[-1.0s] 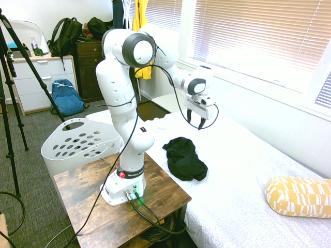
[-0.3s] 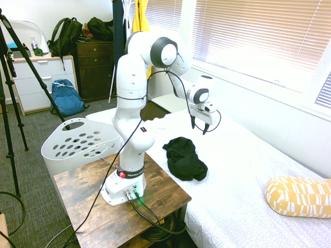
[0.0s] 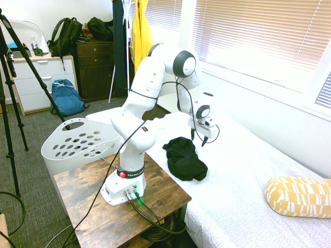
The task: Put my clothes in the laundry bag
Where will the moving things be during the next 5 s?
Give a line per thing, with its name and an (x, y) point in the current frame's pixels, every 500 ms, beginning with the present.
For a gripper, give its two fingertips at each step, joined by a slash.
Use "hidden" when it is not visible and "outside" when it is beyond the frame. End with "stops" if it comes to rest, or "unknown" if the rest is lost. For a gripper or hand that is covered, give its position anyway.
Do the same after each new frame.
black garment: (185, 159) (185, 159) (185, 161) (185, 161) (185, 161) (185, 161) (186, 156) (190, 135) (169, 107) (144, 95) (116, 100)
gripper: (202, 148)/(193, 142) (193, 162)/(185, 155) (183, 174)/(174, 167) (183, 174)/(175, 168) (182, 172)/(177, 169) (181, 171)/(180, 170) (189, 151)/(189, 151) (194, 111)/(194, 110) (179, 75)/(178, 75) (145, 60)/(144, 60) (117, 63)/(116, 63)

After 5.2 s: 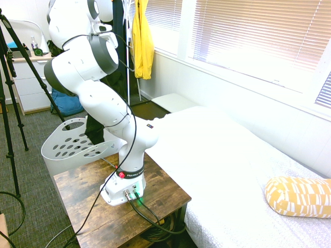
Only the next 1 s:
black garment: (105, 102) (87, 130) (98, 135)
gripper: (107, 68)/(106, 69) (91, 98)/(91, 98) (101, 103)/(98, 103)

